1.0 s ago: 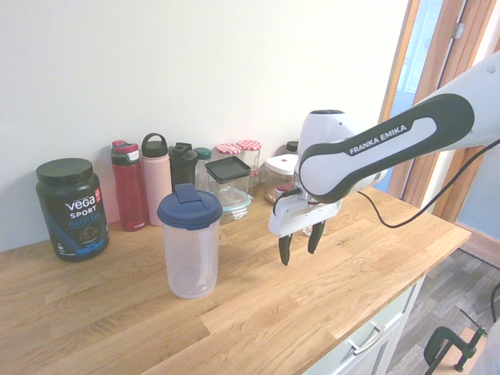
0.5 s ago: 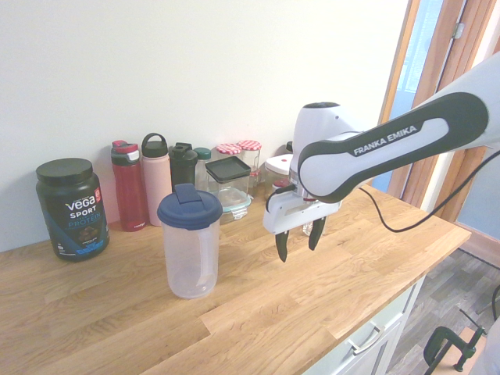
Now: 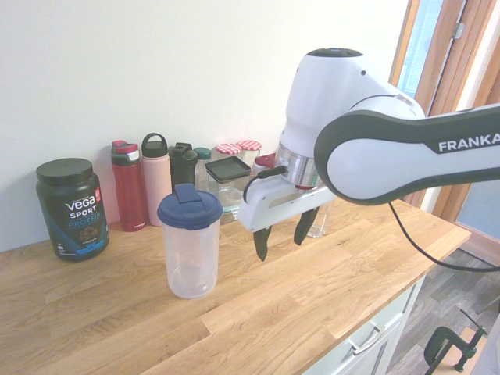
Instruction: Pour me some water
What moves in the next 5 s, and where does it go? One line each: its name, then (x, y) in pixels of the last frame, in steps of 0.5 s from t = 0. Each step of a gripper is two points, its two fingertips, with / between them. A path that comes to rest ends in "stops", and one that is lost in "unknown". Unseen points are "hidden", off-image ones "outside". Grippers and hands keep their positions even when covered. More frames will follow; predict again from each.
clear pitcher with blue lid: (191, 243) (191, 243) (191, 243) (191, 243) (195, 240) (225, 222) (256, 203) (336, 193) (367, 194) stops
robot gripper with black fingers: (262, 260)/(298, 245) (237, 259)/(268, 247) (211, 258)/(239, 250) (191, 258)/(215, 252) (202, 253)/(217, 246) (239, 229)/(252, 224) (277, 205)/(287, 202) (362, 189)/(366, 185) (391, 188)/(394, 184) (391, 186)/(393, 182) (387, 184)/(387, 180)

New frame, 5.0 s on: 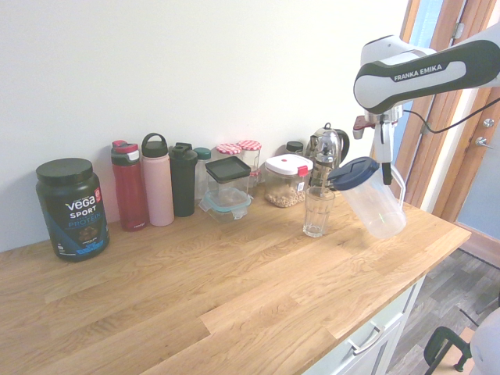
clear pitcher with blue lid: (370, 197) (379, 187) (377, 184) (378, 176) (378, 175) (360, 180) (280, 214) (227, 240) (215, 242) (209, 236) (202, 234)
robot gripper with black fingers: (387, 184)/(387, 180) (397, 173)/(397, 169) (397, 170)/(397, 167) (400, 166)/(402, 163) (399, 169)/(405, 167) (381, 180)/(390, 177) (299, 220)/(311, 216) (236, 252)/(251, 246) (220, 254)/(236, 247) (214, 249)/(230, 242) (204, 250)/(226, 243)

